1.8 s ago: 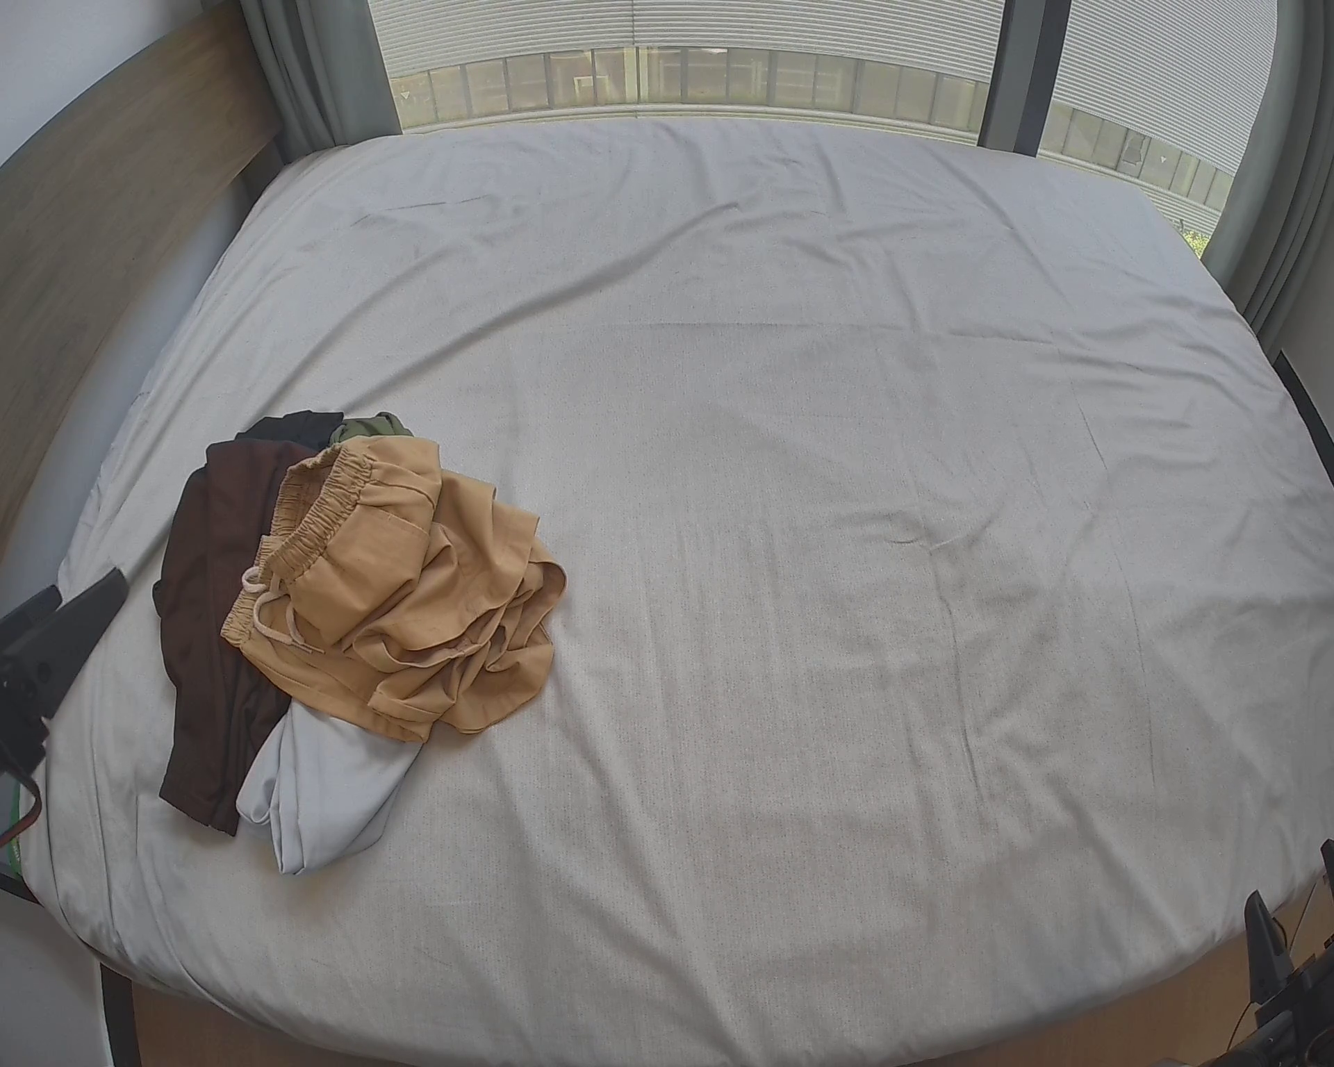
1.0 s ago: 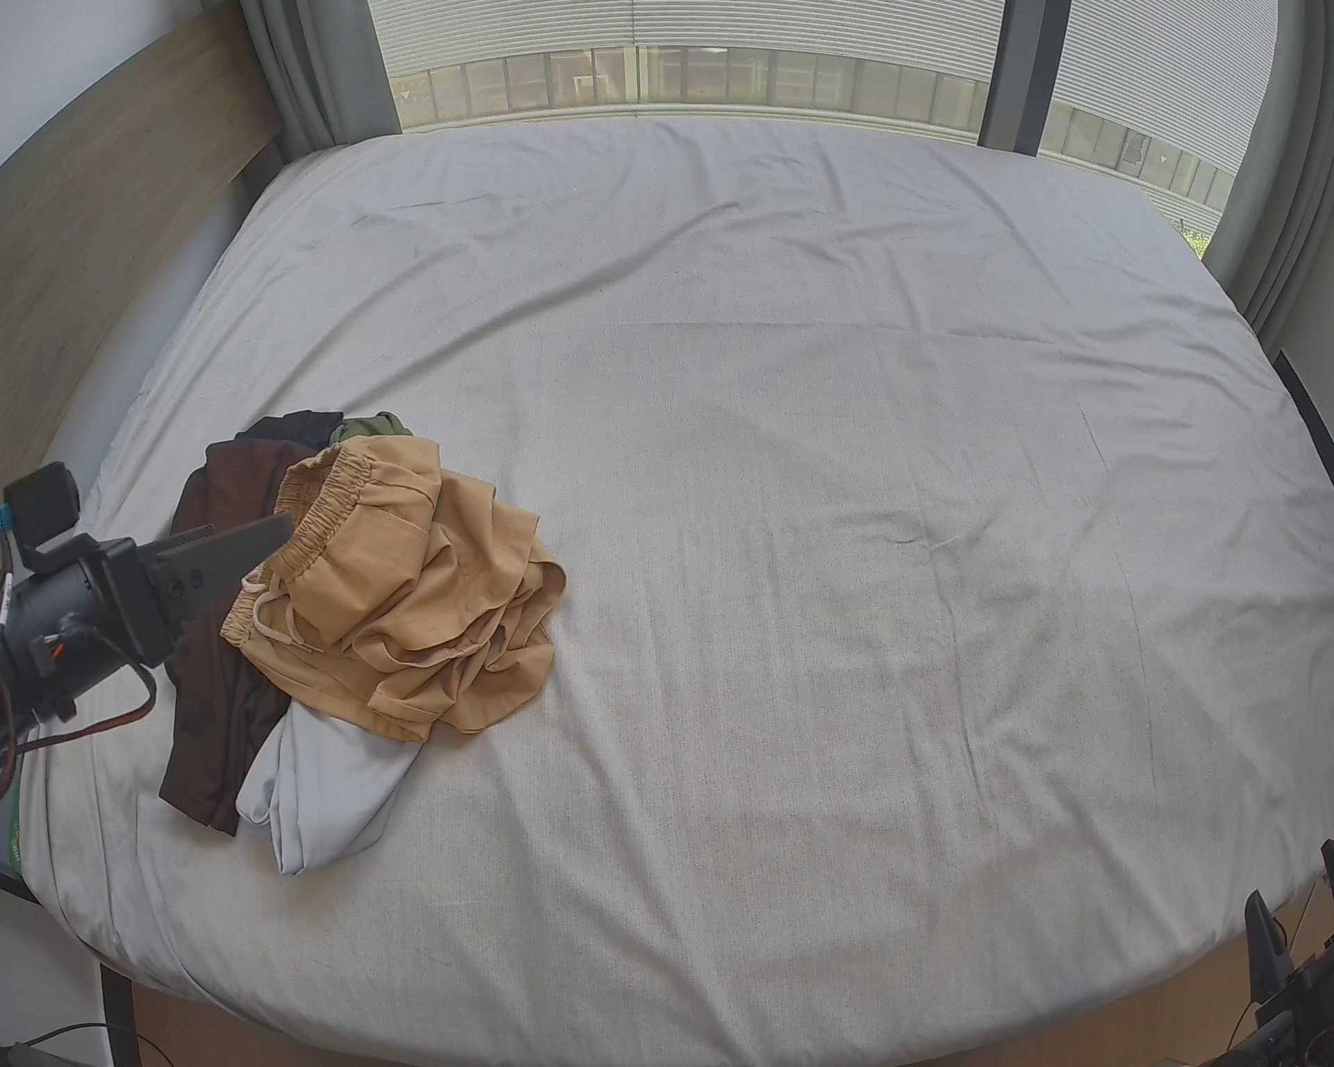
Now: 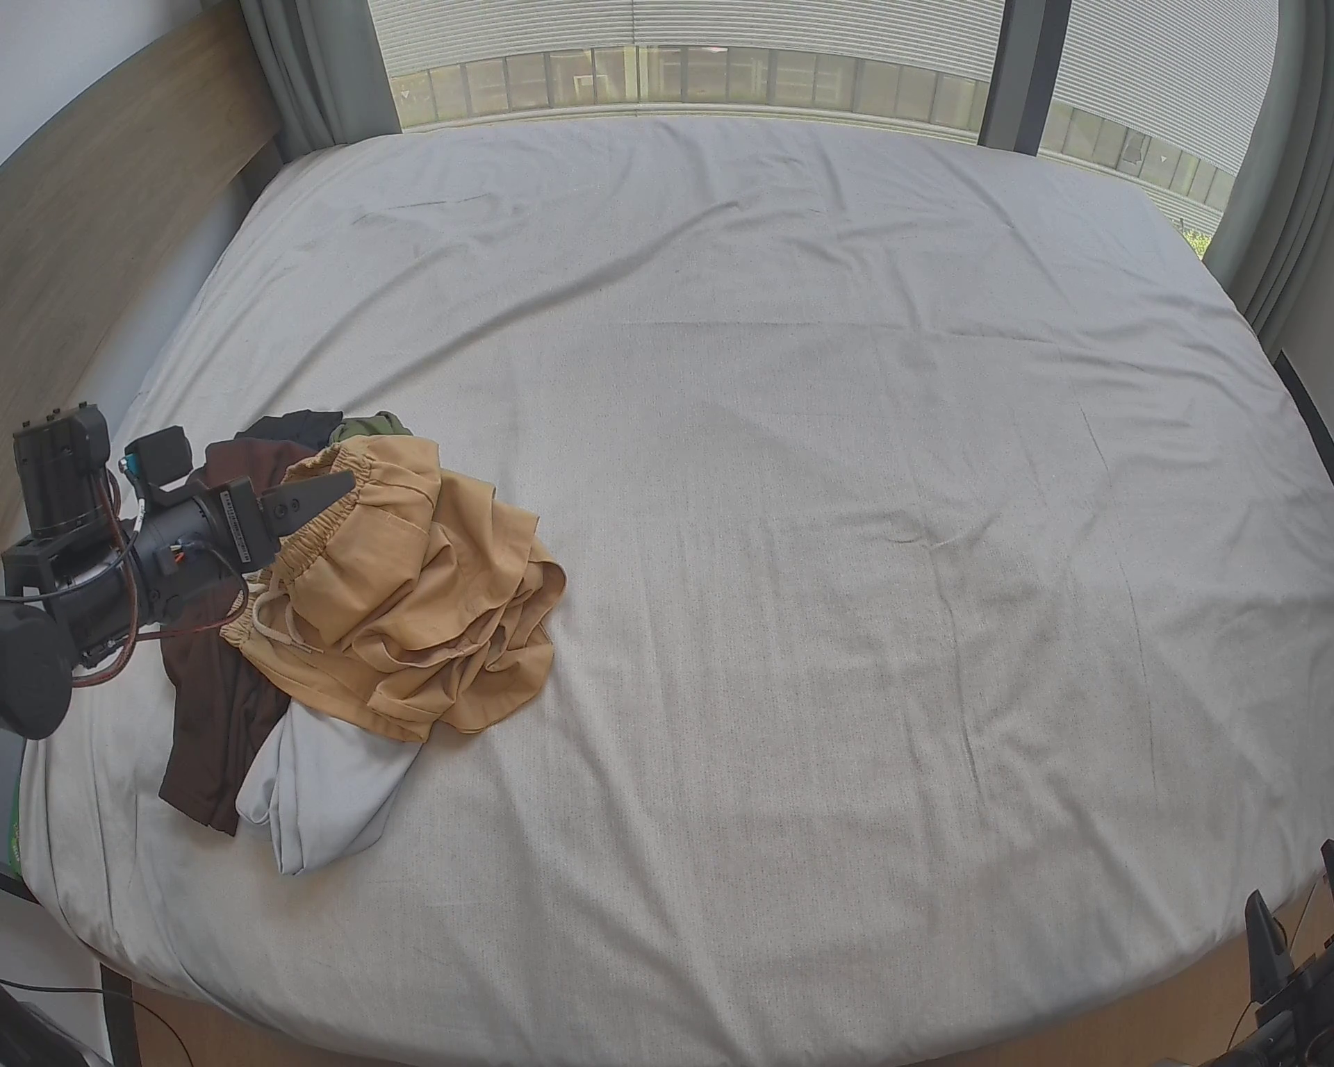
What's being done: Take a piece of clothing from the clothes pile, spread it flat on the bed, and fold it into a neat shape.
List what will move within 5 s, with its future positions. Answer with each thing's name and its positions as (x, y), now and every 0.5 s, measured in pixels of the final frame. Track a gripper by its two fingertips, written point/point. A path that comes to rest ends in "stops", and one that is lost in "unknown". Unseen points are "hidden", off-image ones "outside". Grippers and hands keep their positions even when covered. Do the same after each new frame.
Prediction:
tan drawstring shorts: (400, 592) (400, 592) (400, 592) (400, 592) (402, 590) (404, 593) (404, 592) (414, 584) (447, 581) (469, 586) (495, 591)
robot's left gripper: (273, 498)/(346, 477) (297, 491)/(368, 470) (324, 498)/(394, 478) (347, 497)/(417, 476) (383, 501)/(387, 500) (378, 544)/(382, 543) (361, 526)/(365, 525) (384, 483)/(387, 481) (424, 463)/(428, 462) (451, 498)/(455, 498) (494, 506)/(498, 507)

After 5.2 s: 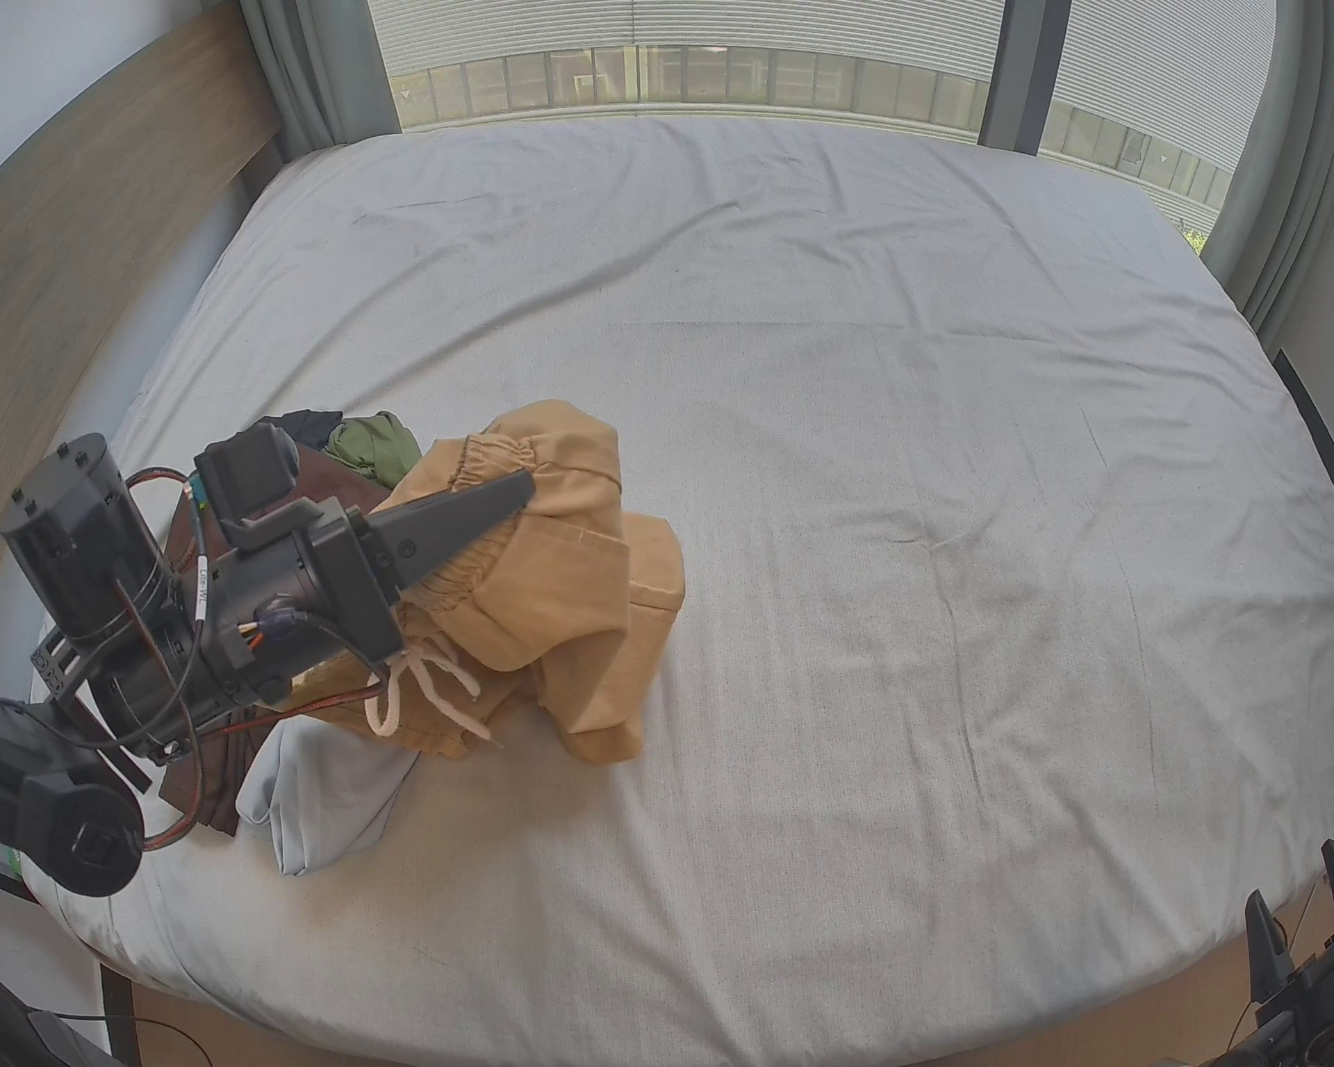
tan drawstring shorts: (509, 592) (534, 593) (559, 594) (576, 580) (588, 556) (623, 538) (663, 542) (659, 567) (655, 567) (651, 567) (642, 562)
robot's left gripper: (521, 479)/(525, 480) (568, 471)/(572, 471) (627, 475)/(631, 475) (644, 432)/(648, 432) (631, 328)/(635, 325) (617, 258)/(620, 254) (614, 216)/(615, 210) (619, 272)/(622, 268) (606, 271)/(609, 268) (597, 272)/(600, 268) (576, 263)/(578, 260)
robot's right gripper: (1261, 887)/(1330, 839) (1261, 887)/(1329, 839) (1261, 887)/(1329, 839) (1261, 887)/(1329, 839) (1261, 887)/(1329, 839) (1261, 887)/(1329, 839) (1261, 886)/(1329, 839) (1261, 887)/(1329, 839) (1261, 886)/(1330, 839) (1322, 827)/outside (1309, 729)/(1326, 664)

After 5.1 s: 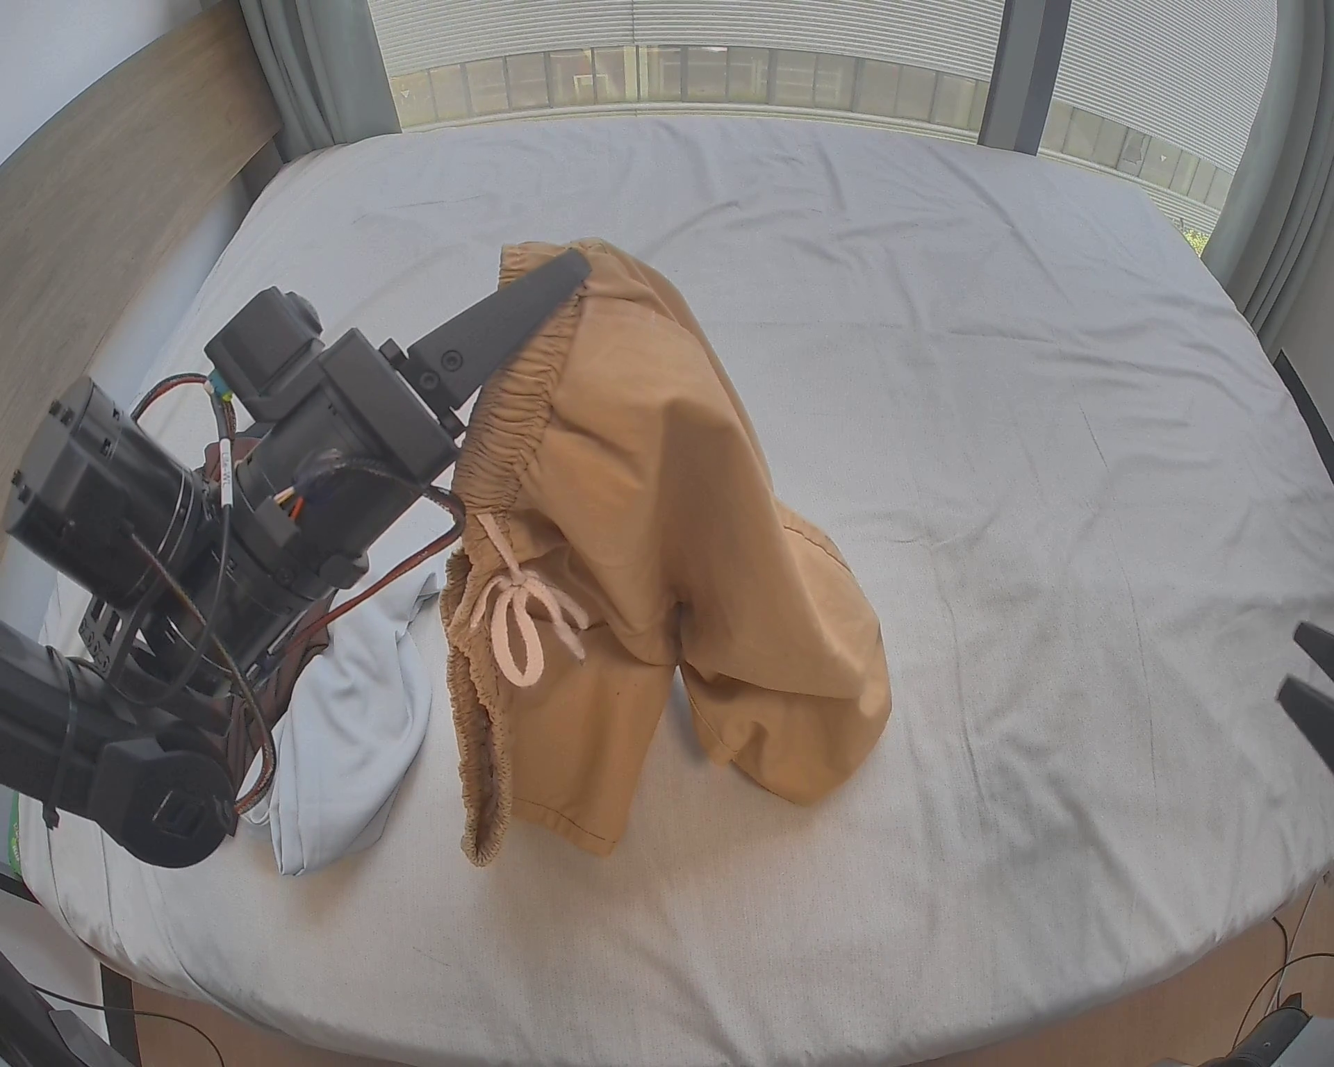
tan drawstring shorts: (640, 561) (635, 555) (630, 548) (630, 549) (628, 549) (623, 546) (624, 546) (626, 545) (633, 554) (648, 580) (659, 618)
robot's left gripper: (573, 261)/(576, 257) (564, 246)/(566, 242) (548, 234)/(551, 231) (549, 237)/(552, 234) (548, 237)/(551, 234) (534, 232)/(536, 228) (532, 230)/(535, 227) (532, 230)/(534, 227) (501, 244)/(504, 241) (489, 314)/(492, 311) (509, 437)/(512, 435)
robot's right gripper: (1296, 678)/(1309, 624) (1109, 508)/(1139, 503) (989, 607)/(1038, 609) (935, 662)/(989, 659) (903, 688)/(959, 681) (862, 745)/(921, 736) (827, 717)/(884, 708) (814, 681)/(871, 672) (880, 641)/(883, 641) (947, 585)/(950, 584) (966, 613)/(969, 612)

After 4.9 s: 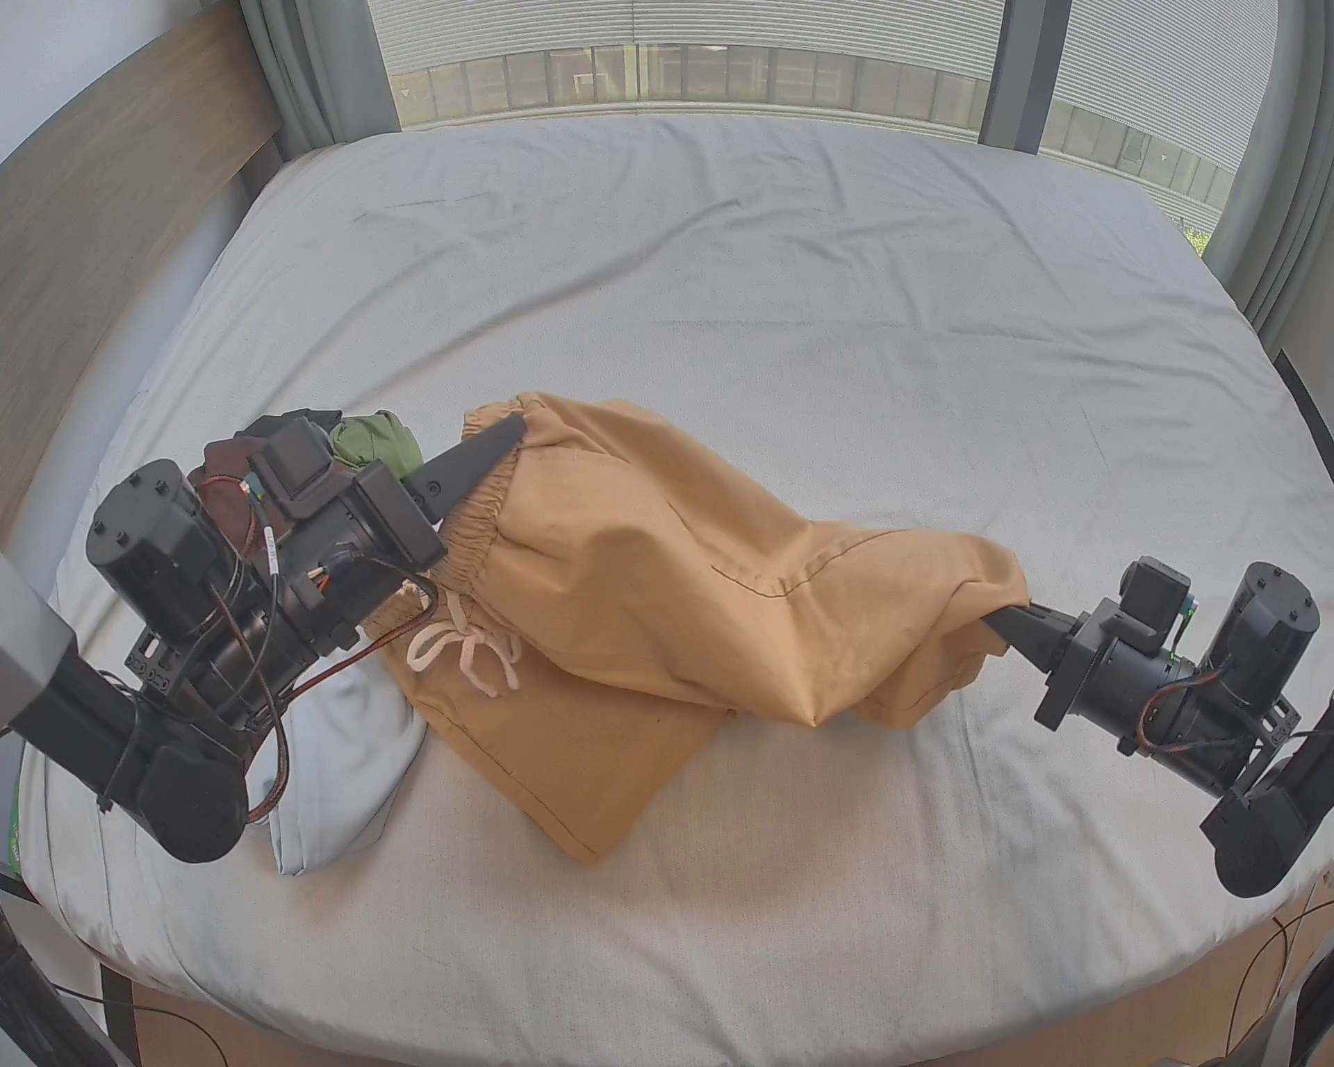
tan drawstring shorts: (661, 609) (656, 648) stops
robot's left gripper: (513, 422)/(516, 420) (491, 474)/(494, 472) stops
robot's right gripper: (973, 585)/(975, 584) (917, 744)/(920, 742) (885, 794)/(931, 753) (936, 717)/(976, 705) (924, 702)/(964, 691) (909, 670)/(947, 667) (908, 649)/(945, 644) (895, 646)/(929, 641) (898, 657)/(934, 653) (926, 657)/(928, 657) (943, 638)/(948, 637)

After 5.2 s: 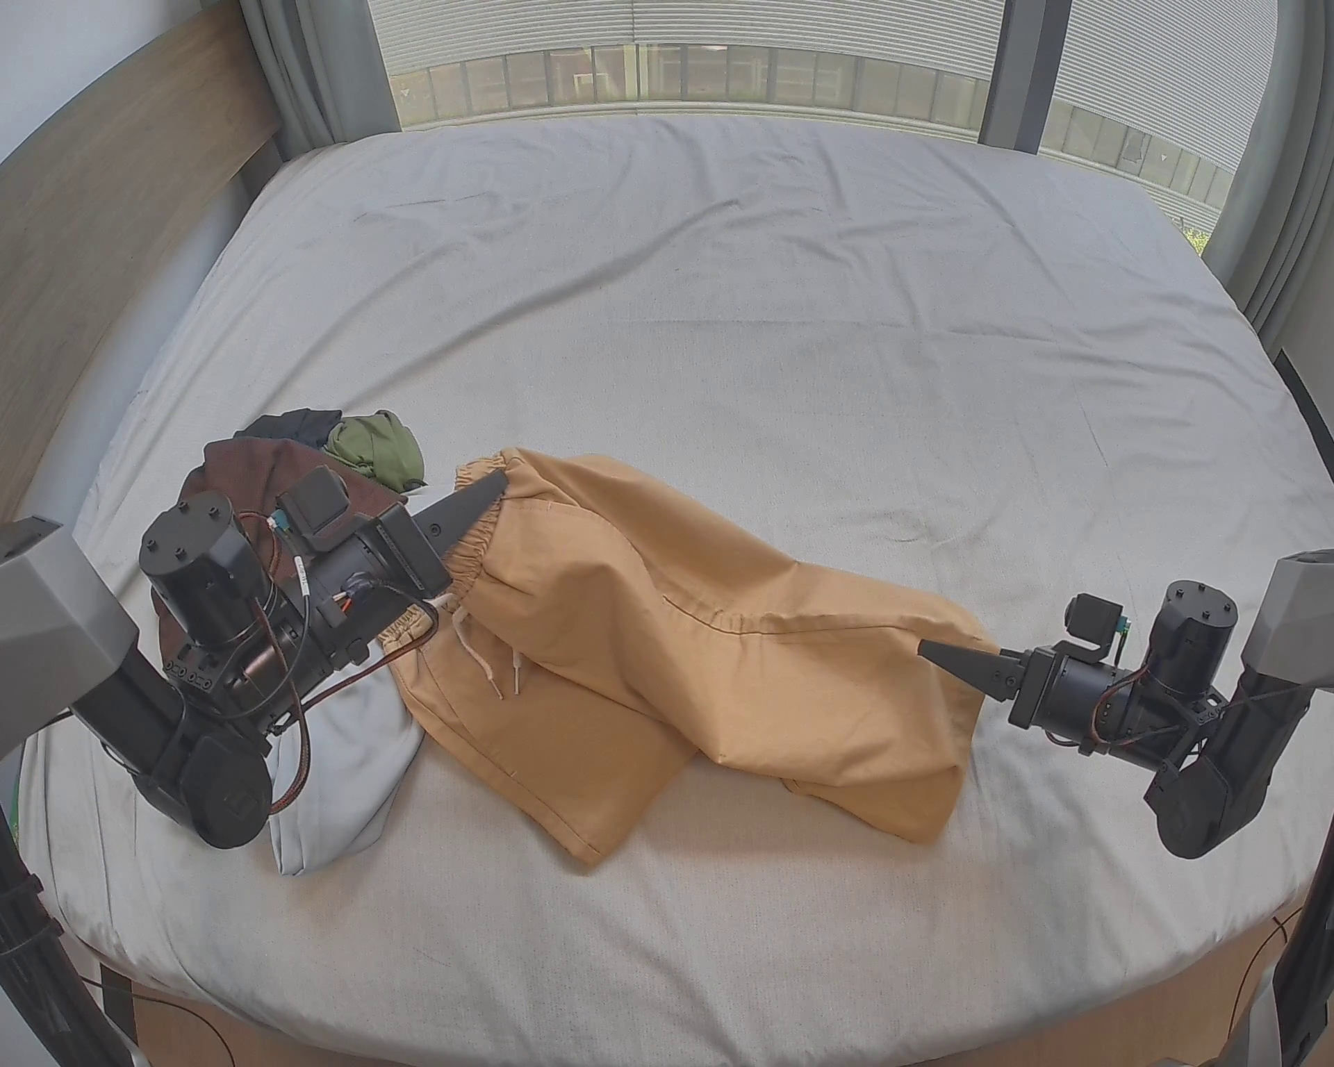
tan drawstring shorts: (665, 652) (665, 652) (663, 646) (665, 586) (675, 529) (679, 507) (695, 498) (708, 486) stops
robot's left gripper: (497, 479)/(500, 477) (497, 479)/(500, 477) (494, 465)/(497, 463) (469, 380)/(472, 377) (408, 281)/(410, 279) (371, 261)/(372, 257) (366, 272)/(366, 268) (359, 290)/(360, 287) (351, 311)/(352, 309) (357, 314)/(358, 311) (344, 286)/(345, 283)
robot's right gripper: (926, 640)/(953, 638) (931, 649)/(937, 648) (936, 642)/(937, 641) (1002, 528)/(1003, 528) (1094, 406)/(1093, 407) (1141, 354)/(1140, 355) (1171, 319)/(1169, 320) (1195, 307)/(1193, 309) (1198, 313)/(1196, 315) (1191, 324)/(1189, 325) (1216, 287)/(1215, 289)

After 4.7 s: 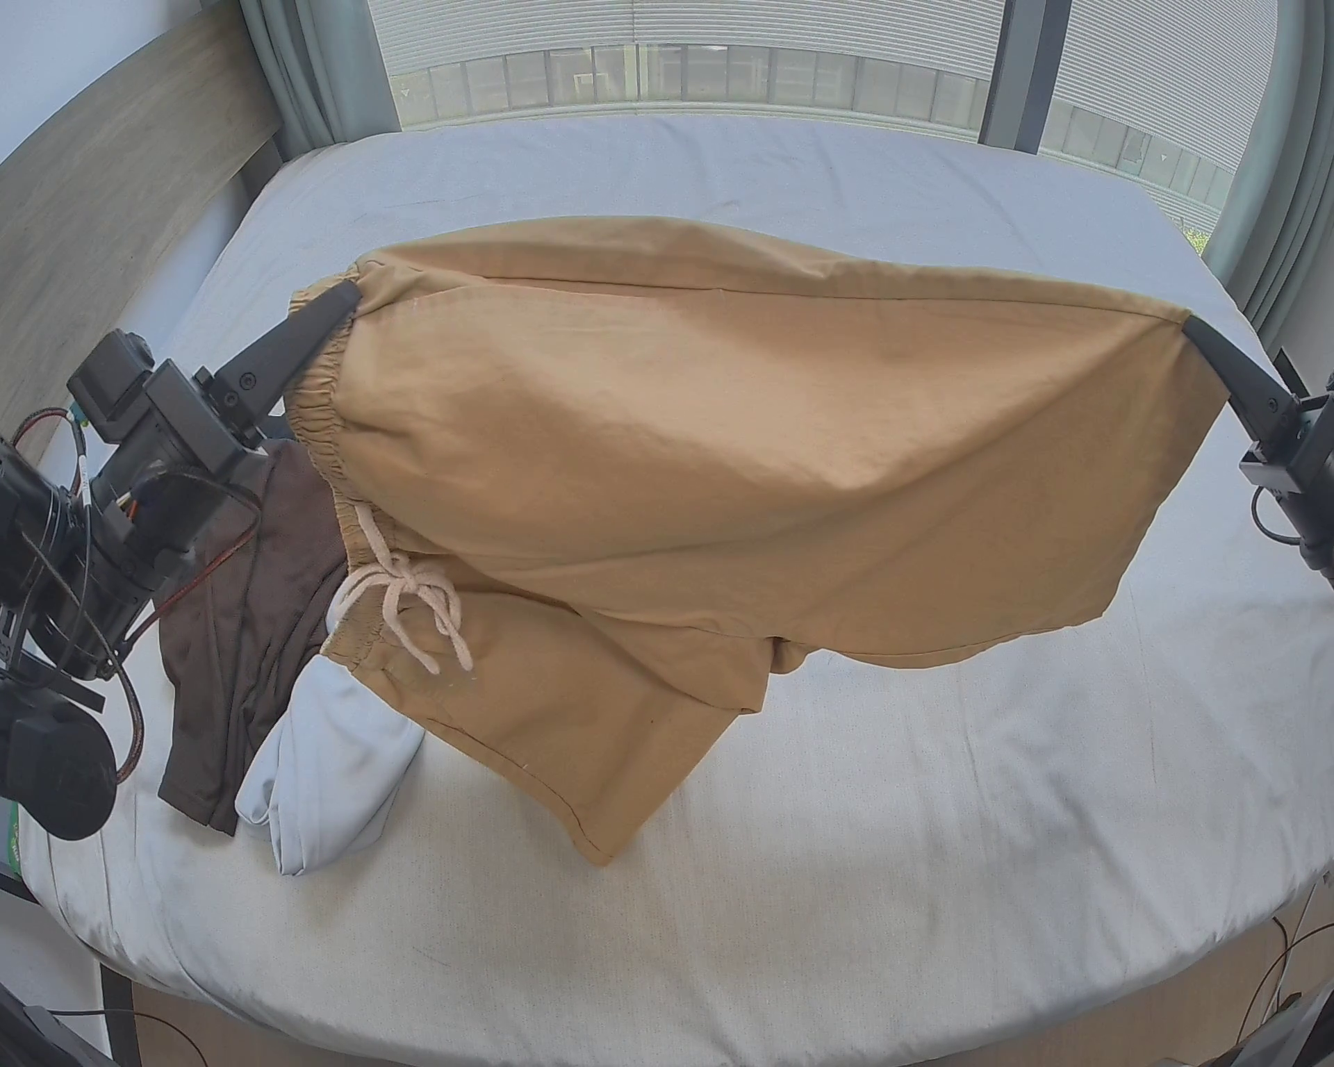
tan drawstring shorts: (707, 477) (717, 482) (679, 512) (644, 536) (636, 535) (627, 540) (639, 533) (659, 543) stops
robot's left gripper: (347, 292)/(348, 289) (351, 302)/(352, 299) (354, 311)/(355, 308) (339, 331)/(339, 328) (338, 329)/(338, 327) (342, 333)/(342, 330) (345, 338)/(346, 335) (341, 372)/(342, 368) (314, 380)/(315, 376) (358, 359)/(360, 355) (402, 377)/(404, 374)
robot's right gripper: (1196, 314)/(1194, 316) (1217, 290)/(1215, 292) (1103, 379)/(1102, 381) (1018, 411)/(1019, 412) (973, 371)/(974, 373) (929, 380)/(932, 381) (951, 348)/(954, 349) (1007, 368)/(1009, 369) (1044, 365)/(1046, 367) (1003, 328)/(1005, 329) (972, 340)/(975, 341)

